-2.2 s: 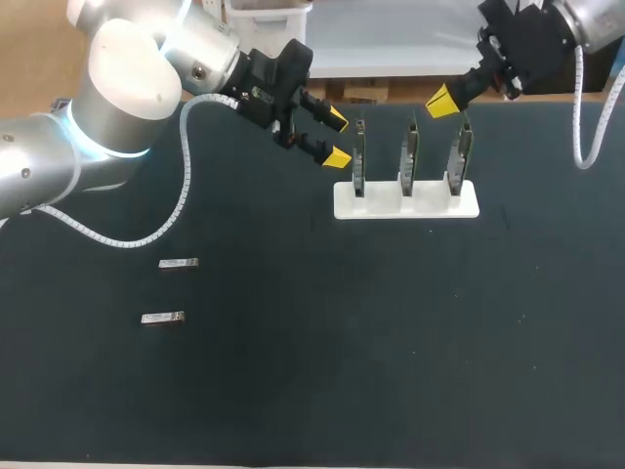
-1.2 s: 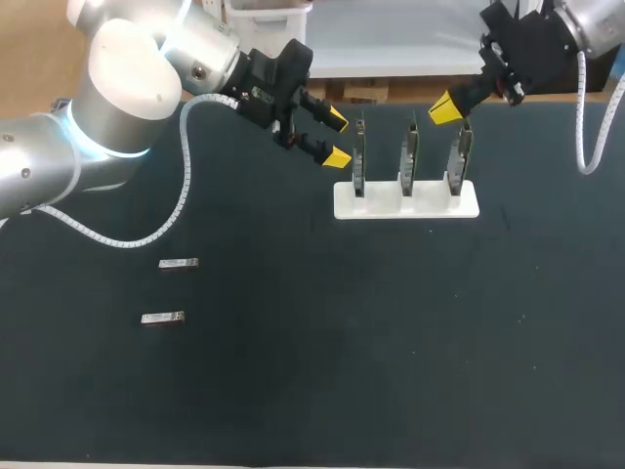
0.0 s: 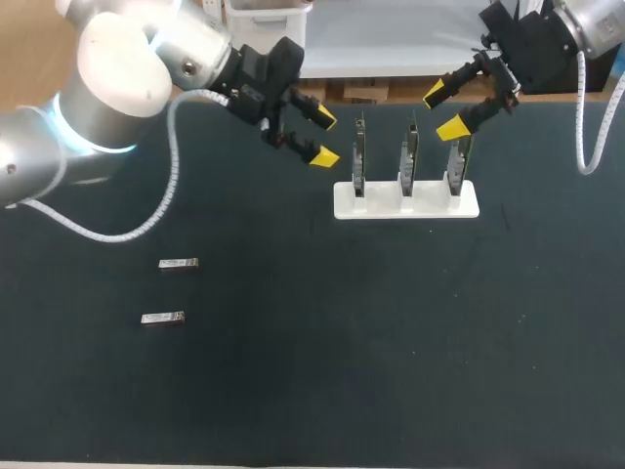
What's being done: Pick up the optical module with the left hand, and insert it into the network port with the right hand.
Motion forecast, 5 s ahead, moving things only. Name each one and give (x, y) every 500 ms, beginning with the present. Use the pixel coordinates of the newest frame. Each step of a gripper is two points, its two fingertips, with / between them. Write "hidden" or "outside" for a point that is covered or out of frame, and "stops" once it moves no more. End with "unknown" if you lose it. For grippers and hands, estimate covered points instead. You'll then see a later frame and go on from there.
small silver optical module: (179, 264) (179, 264) (179, 264) (179, 264) (179, 264) (179, 264) (179, 264) (179, 264) (180, 265) (187, 260) (193, 189)
robot's left gripper: (330, 126)/(332, 160) (244, 155)/(247, 194) (169, 204)/(180, 249) (153, 229)/(156, 280) (160, 239)/(158, 285) (166, 244)/(164, 289) (169, 248)/(167, 292) (166, 251)/(165, 295) (166, 262)/(165, 290) (168, 271)/(168, 277) (184, 208)/(186, 214)

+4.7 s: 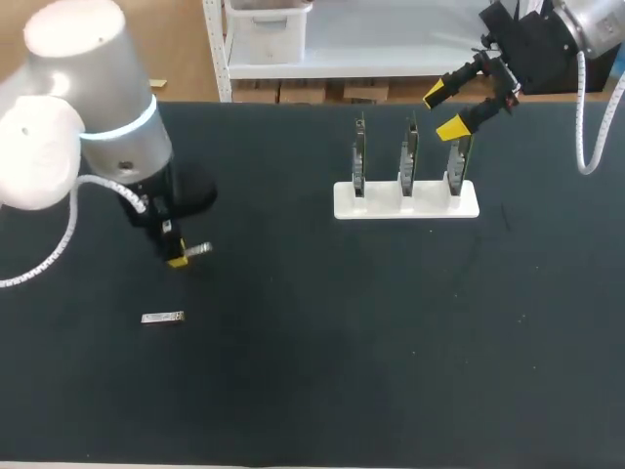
small silver optical module: (193, 252) (192, 147) (257, 57) (333, 41) (384, 42) (405, 58) (415, 74) (418, 76) (420, 82) stops
robot's left gripper: (177, 259)/(178, 264) (182, 159)/(185, 165) (247, 69)/(250, 75) (331, 43)/(333, 49) (385, 56)/(387, 62) (408, 74)/(409, 80) (414, 92)/(415, 97) (417, 91)/(417, 96) (421, 98)/(422, 103) stops

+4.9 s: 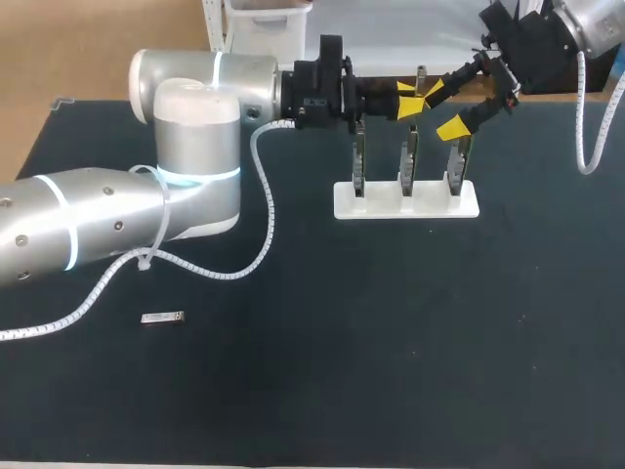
robot's left gripper: (420, 99)/(421, 104) (418, 100)/(419, 105) (419, 103)/(419, 108) (419, 106)/(420, 111) stops
robot's right gripper: (440, 135)/(427, 105) (440, 135)/(427, 105) (440, 135)/(427, 105) (440, 135)/(427, 105) (440, 135)/(427, 105) (440, 135)/(427, 105) (440, 135)/(427, 105) (439, 131)/(428, 101) (436, 107)/(427, 75) (432, 105)/(422, 72) (428, 105)/(419, 72)

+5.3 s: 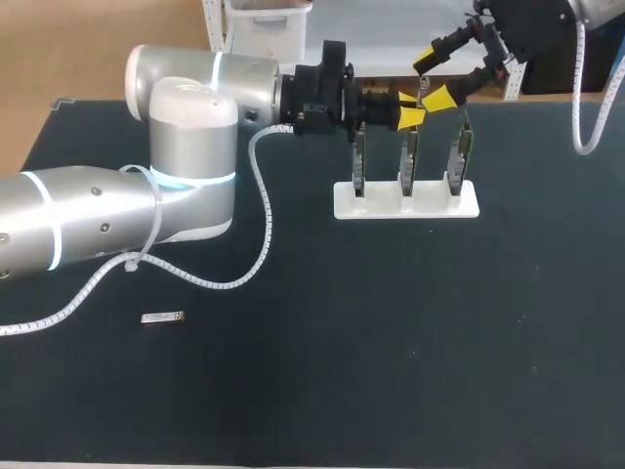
robot's left gripper: (421, 110)/(422, 115) (421, 110)/(422, 115) (422, 110)/(422, 115) (422, 111)/(422, 116) (420, 102)/(423, 123) (413, 96)/(418, 133) (403, 105)/(409, 142) (401, 109)/(409, 147) (398, 114)/(405, 152) stops
robot's right gripper: (426, 106)/(416, 73) (425, 106)/(416, 73) (423, 98)/(418, 82) (421, 93)/(420, 88) stops

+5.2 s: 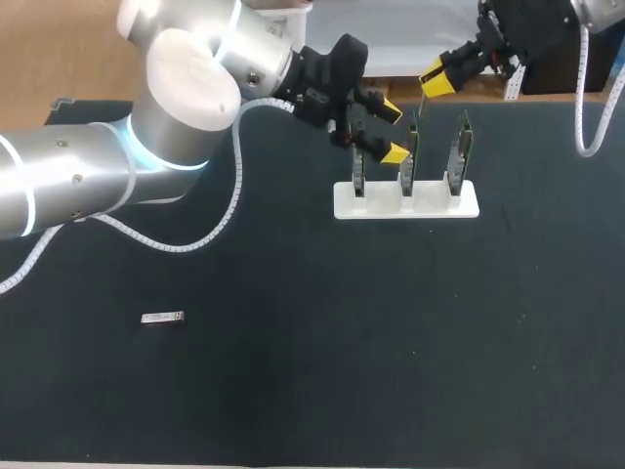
small silver optical module: (424, 97) (424, 97) (424, 96) (423, 96) (423, 96) (421, 97) (419, 103) (417, 106) stops
robot's right gripper: (425, 91)/(424, 86) (426, 91)/(425, 86) (426, 91)/(424, 85) (426, 91)/(424, 86) (425, 91)/(424, 86) (423, 91)/(422, 86) (422, 98)/(420, 93) (419, 102)/(417, 97) (417, 104)/(415, 99) stops

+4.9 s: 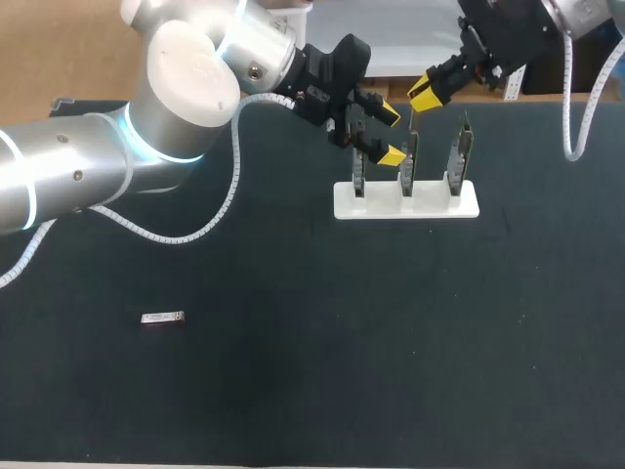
small silver optical module: (414, 110) (414, 109) (413, 107) (413, 109) (413, 110) (413, 110) (414, 108) (415, 112) (415, 116) (415, 120) (414, 123)

